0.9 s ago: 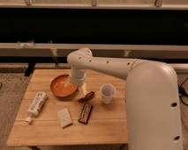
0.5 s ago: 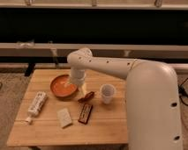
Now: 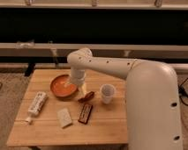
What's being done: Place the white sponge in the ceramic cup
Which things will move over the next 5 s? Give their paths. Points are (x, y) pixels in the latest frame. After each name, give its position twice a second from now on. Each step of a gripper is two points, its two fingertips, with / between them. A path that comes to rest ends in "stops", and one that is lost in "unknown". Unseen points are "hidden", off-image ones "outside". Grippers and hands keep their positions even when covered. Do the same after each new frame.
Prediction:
robot's right gripper: (83, 96)/(65, 88) (83, 96)/(65, 88) (83, 96)/(65, 88) (83, 96)/(65, 88) (78, 98)/(59, 93) (64, 110)/(42, 112) (62, 114)/(40, 118) (67, 110)/(47, 111) (67, 112)/(46, 115) (69, 113)/(49, 116) (65, 115)/(54, 117)

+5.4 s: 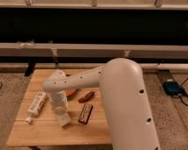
white sponge: (63, 117) (69, 105) (76, 93) (83, 83) (94, 82) (101, 82) (106, 84) (108, 86) (109, 87) (109, 89) (108, 90)
robot's right gripper: (61, 113)/(59, 113) (64, 103)/(63, 103) (73, 89)/(71, 88) (83, 76)/(82, 76) (96, 75)/(95, 75) (103, 77)/(102, 76) (109, 79)/(108, 78) (113, 81)/(110, 77) (117, 87)/(108, 73) (118, 89)/(107, 72) (117, 88)/(106, 72)

